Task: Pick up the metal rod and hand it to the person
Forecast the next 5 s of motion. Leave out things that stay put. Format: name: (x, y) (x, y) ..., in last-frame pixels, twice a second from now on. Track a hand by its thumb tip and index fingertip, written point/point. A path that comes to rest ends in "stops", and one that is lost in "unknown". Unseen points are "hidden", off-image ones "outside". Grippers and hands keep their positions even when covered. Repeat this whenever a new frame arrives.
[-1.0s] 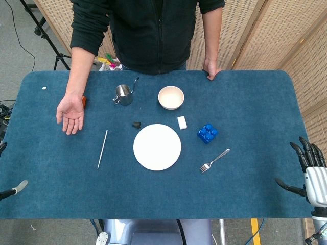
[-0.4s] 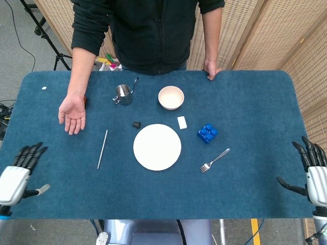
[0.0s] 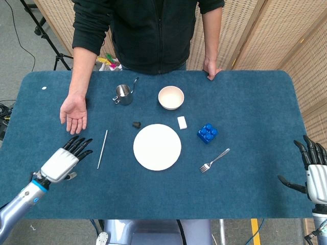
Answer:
thin metal rod: (103, 150) (103, 150) (103, 150) (102, 150) (99, 150) (97, 149) (98, 147) (106, 147) (100, 134) (72, 122) (61, 123)
left robot hand: (76, 174)/(92, 151) (95, 155)/(106, 144) (104, 155)/(113, 148) (104, 155)/(111, 152) (103, 155)/(109, 154) (101, 154)/(108, 152) (102, 153)/(109, 151) (110, 157)/(117, 154) (105, 143)/(111, 138) (80, 129)/(81, 119) (71, 125)/(67, 114)
right robot hand: (278, 176)/(294, 141) (279, 174)/(296, 139) (279, 175)/(296, 139) (279, 175)/(296, 140) (279, 175)/(295, 140) (279, 176)/(295, 140) (279, 176)/(295, 140) (279, 176)/(295, 141) (278, 176)/(293, 141) (276, 177)/(289, 143) (274, 178)/(287, 143)

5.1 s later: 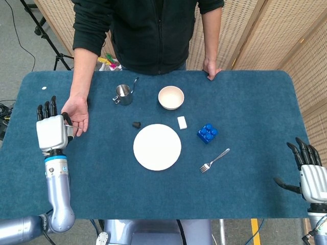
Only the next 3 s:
thin metal rod: (60, 124) (62, 126) (65, 121) (70, 123) (73, 122) (76, 119) (76, 118)
left robot hand: (69, 125)/(65, 113) (74, 125)/(68, 113) (76, 120)/(69, 107) (80, 123)/(74, 110) (84, 123)/(76, 106) (88, 125)/(69, 91) (74, 124)/(50, 85)
human hand on the left: (64, 125)/(69, 134) (62, 124)/(68, 132) (62, 123)/(68, 131) (62, 122)/(67, 131) (61, 122)/(66, 130) (60, 122)/(64, 130) (60, 122)/(62, 130)

